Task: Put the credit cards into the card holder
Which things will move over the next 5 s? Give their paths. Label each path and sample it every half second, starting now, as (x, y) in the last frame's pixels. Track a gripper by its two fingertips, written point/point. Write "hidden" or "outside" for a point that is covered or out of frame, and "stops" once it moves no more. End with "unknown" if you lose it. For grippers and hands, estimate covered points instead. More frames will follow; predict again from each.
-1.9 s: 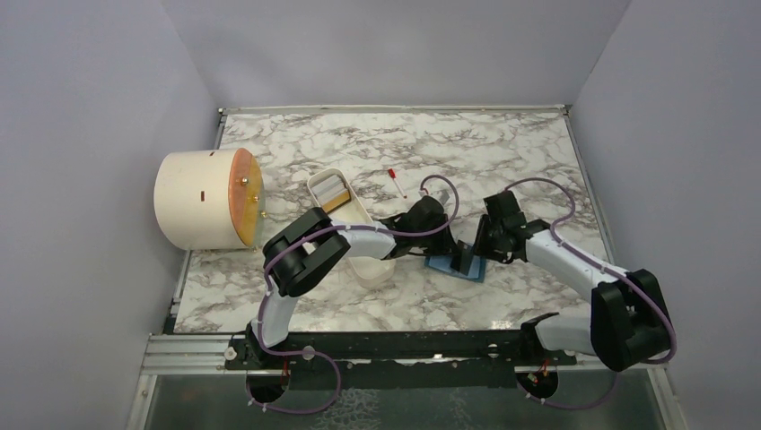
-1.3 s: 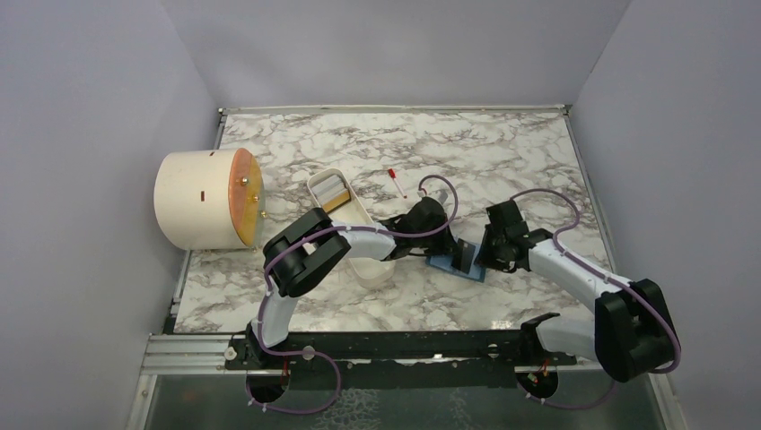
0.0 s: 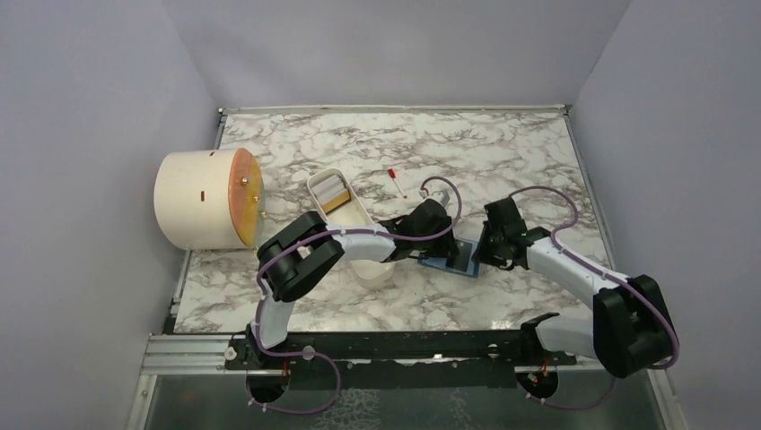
robot's left gripper: (451, 252)/(458, 252) (457, 252)/(462, 252) (463, 255)/(469, 255) (459, 255)/(470, 256) (448, 230)/(468, 237) (384, 189)/(402, 199) (335, 181)/(350, 196) (328, 191)/(340, 206) (331, 184)/(342, 199) (327, 188)/(337, 201) (328, 189)/(335, 199)
robot's right gripper: (475, 256)/(479, 258) (477, 252)/(481, 253) (482, 246)/(486, 248) (484, 235)/(490, 237) (470, 230)/(477, 232) (460, 242)/(467, 244) (451, 246)/(458, 247) stops

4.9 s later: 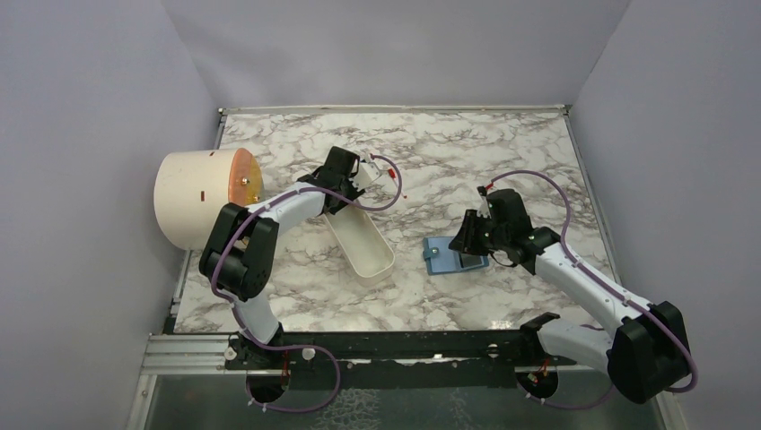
gold credit card: hidden hidden hidden hidden (353, 197) (383, 192) (401, 205) (412, 217) (414, 226) stops
robot's left gripper: (327, 188)/(335, 199) (330, 190)/(335, 197) (336, 196)/(336, 196) (338, 191)/(338, 191) (361, 192)/(361, 192) (384, 189)/(384, 189) (401, 206)/(401, 206) (412, 214)/(412, 214) (412, 220)/(412, 220) (408, 223)/(408, 223) (407, 223)/(407, 223)
robot's right gripper: (450, 246)/(456, 246) (450, 245)/(456, 246) (450, 244)/(457, 244) (449, 244)/(456, 244) (440, 241)/(446, 242) (428, 233)/(436, 235) (422, 216)/(429, 219) (419, 213)/(421, 215) (423, 223)/(423, 223) stops

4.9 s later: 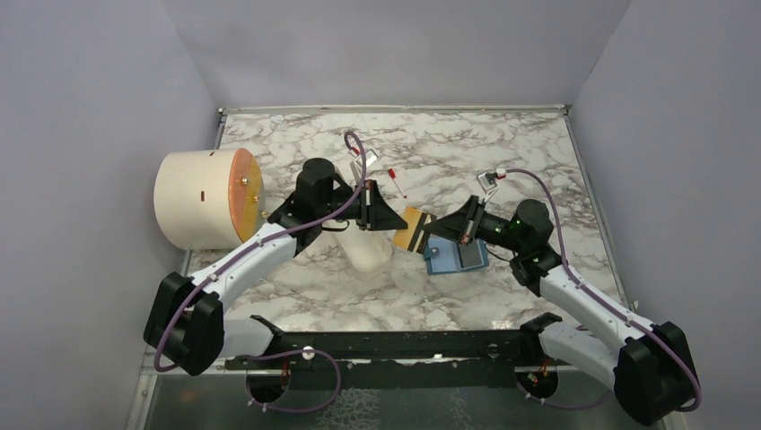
gold credit card: (411, 229) (405, 226) (393, 220) (364, 202) hidden hidden hidden hidden hidden (333, 196) (333, 196)
black credit card: (419, 233) (418, 236) (418, 242) (422, 251) (428, 247) (431, 246) (434, 246) (438, 244) (447, 243) (456, 244) (458, 247)
robot's left gripper: (407, 223)/(407, 223) (404, 225)/(404, 225) (395, 221)/(395, 221) (361, 196)/(361, 196) (332, 192)/(332, 192) (333, 191)/(333, 191) (334, 194)/(334, 194) (331, 190)/(332, 193) (330, 184)/(335, 189) (352, 165)/(361, 169) (418, 216)/(433, 228)
robot's right gripper: (424, 227)/(424, 227) (423, 230)/(423, 230) (423, 236)/(424, 237) (428, 247)/(428, 247) (432, 241)/(432, 241) (435, 242)/(436, 242) (437, 239)/(438, 239) (442, 240)/(443, 240) (450, 237)/(451, 237) (459, 238)/(461, 238) (463, 241)/(465, 241)

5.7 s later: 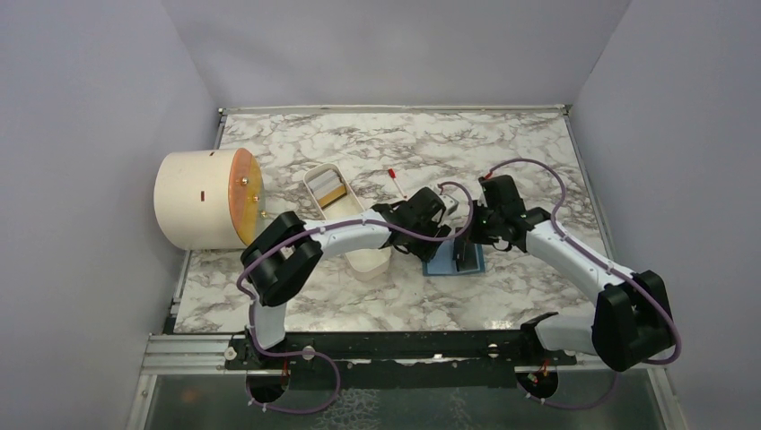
robot's left gripper: (419, 245)/(433, 256) (421, 247)/(431, 254) (426, 249)/(426, 249) (421, 244)/(422, 244) stops
robot's right gripper: (462, 237)/(464, 237) (460, 242)/(462, 242) (459, 247)/(460, 248) stops

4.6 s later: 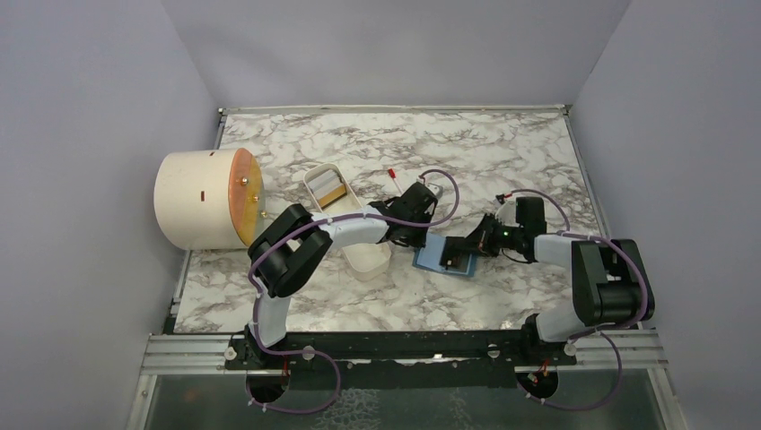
black credit card: (453, 254) (452, 255) (451, 254) (448, 254) (448, 254) (447, 256) (440, 257) stops
robot's right gripper: (456, 246)/(457, 246) (456, 250)/(456, 250) (454, 248)/(455, 249) (450, 249)/(451, 249) (450, 246)/(455, 250) (456, 252)/(458, 254) (447, 260)/(448, 261) (447, 247)/(456, 250) (460, 249)/(476, 255) (460, 248)/(472, 252) (454, 247)/(464, 251)

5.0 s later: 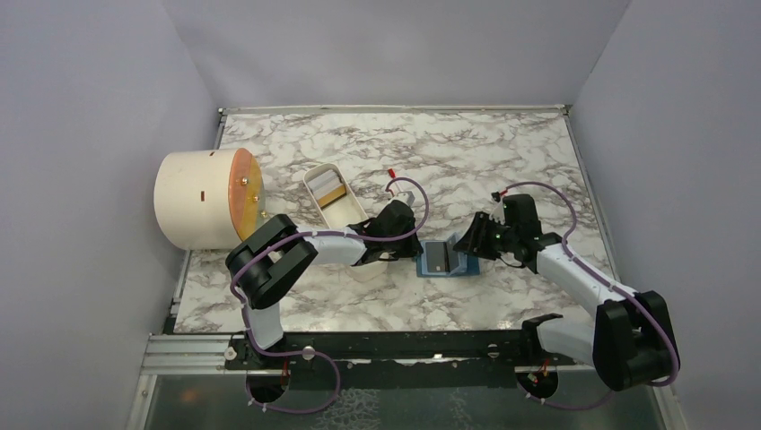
robot's left gripper: (421, 250)/(422, 250) (421, 250)/(421, 250) (422, 251)/(422, 251) (423, 252)/(423, 252) (424, 253)/(426, 253) (425, 232)/(435, 235) (381, 186)/(398, 193) (337, 173)/(353, 182) (327, 174)/(342, 186) (325, 177)/(338, 190) (326, 179)/(338, 192)
robot's right gripper: (454, 247)/(464, 251) (452, 249)/(456, 250) (446, 252)/(450, 253) (442, 249)/(448, 251) (446, 251)/(452, 254) (462, 253)/(469, 256) (465, 239)/(474, 242) (463, 243)/(472, 246) (460, 251)/(468, 254) (449, 242)/(455, 244) (448, 236)/(458, 238)

